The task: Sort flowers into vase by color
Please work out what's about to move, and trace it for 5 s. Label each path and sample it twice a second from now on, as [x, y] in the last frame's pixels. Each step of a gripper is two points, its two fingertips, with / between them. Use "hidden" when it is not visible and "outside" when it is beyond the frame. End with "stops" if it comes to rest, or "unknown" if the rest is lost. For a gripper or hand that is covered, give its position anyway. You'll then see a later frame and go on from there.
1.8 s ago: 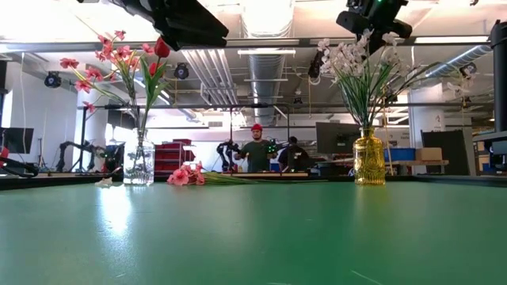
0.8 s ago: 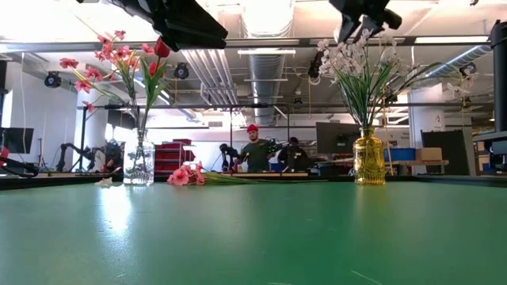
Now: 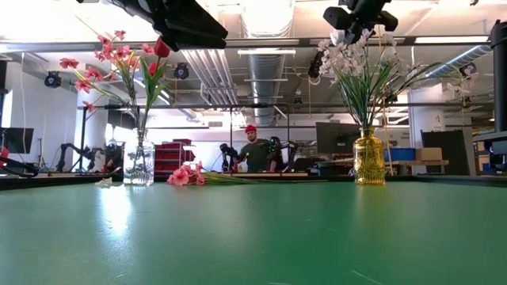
white tulip: [356, 89] [358, 90] [361, 91] [364, 92] [369, 93] [374, 95] stops
robot's left gripper: [225, 45]/[225, 36] [225, 46]/[225, 37] [224, 46]/[225, 37] [224, 47]/[225, 38] [224, 47]/[225, 38] [224, 47]/[224, 38] [212, 53]/[210, 43] [179, 8]/outside outside outside outside
robot's right gripper: [344, 50]/[344, 50] [354, 53]/[355, 53] [354, 70]/[354, 70] [355, 76]/[356, 76] [357, 71]/[358, 71] [360, 60]/[373, 61] [353, 21]/[369, 28] outside/[316, 9] [281, 24]/[293, 27] [272, 41]/[282, 42] [250, 71]/[257, 71]

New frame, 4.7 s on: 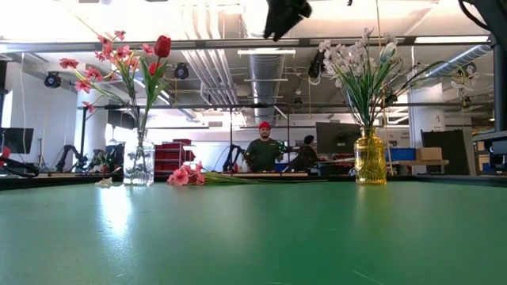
pink flower bunch: [208, 177] [208, 177] [208, 177] [208, 177] [208, 177] [208, 177] [208, 177] [209, 153] [213, 93] [212, 29] [230, 7]
robot's right gripper: [268, 39]/[277, 41] [239, 105]/[246, 102] [234, 152]/[241, 147] [231, 172]/[236, 164] [232, 179]/[238, 170] [236, 186]/[239, 177] [235, 186]/[236, 183] [234, 181]/[234, 181] [228, 116]/[228, 116] [218, 28]/[218, 28] outside

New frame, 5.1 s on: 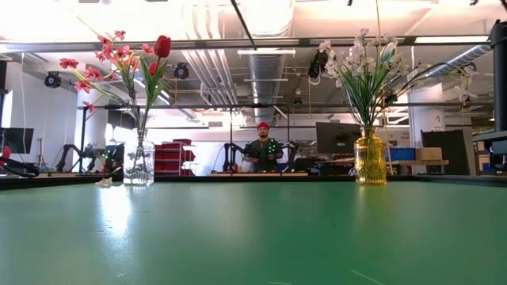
pink flower bunch: [234, 5] [223, 8] [219, 8] [215, 8] [167, 9] [139, 20] [144, 27] [144, 34] [142, 44] [143, 54] [143, 62]
robot's left gripper: outside outside outside outside outside [151, 28]/[151, 28] [153, 39]/[153, 39] [152, 54]/[152, 54] [149, 70]/[149, 70] [151, 79]/[151, 79] [149, 92]/[149, 92]

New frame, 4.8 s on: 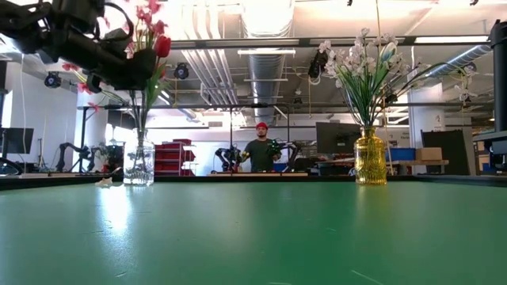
pink flower bunch: [144, 60] [140, 65] [138, 66] [136, 67] stops
robot's left gripper: [152, 88]/[152, 88] [148, 92]/[149, 92] [148, 92]/[156, 90] [137, 94]/[149, 92] [125, 96]/[141, 93] [111, 88]/[127, 85] [114, 82]/[129, 74] [96, 71]/[109, 53] outside outside outside

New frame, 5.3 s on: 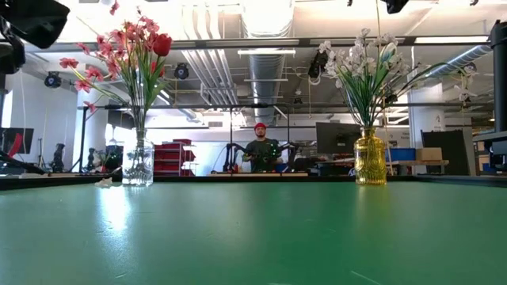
robot's left gripper: [63, 8]/outside [82, 43]/[82, 42] [106, 66]/[106, 66] [112, 70]/[112, 70] [113, 55]/[113, 55] [110, 70]/[110, 70] [118, 77]/[118, 77] [118, 80]/[118, 80] stops
robot's right gripper: outside outside outside outside outside outside/[404, 15] [408, 10]/[398, 27] [408, 12]/[398, 29] [402, 46]/[393, 58] [391, 84]/[388, 91] [396, 84]/[388, 93]

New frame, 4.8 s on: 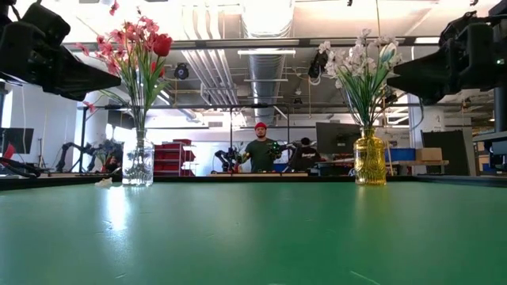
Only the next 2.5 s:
robot's right gripper: [394, 84]/[388, 93] [395, 90]/[387, 99] [393, 107]/[386, 114] stops

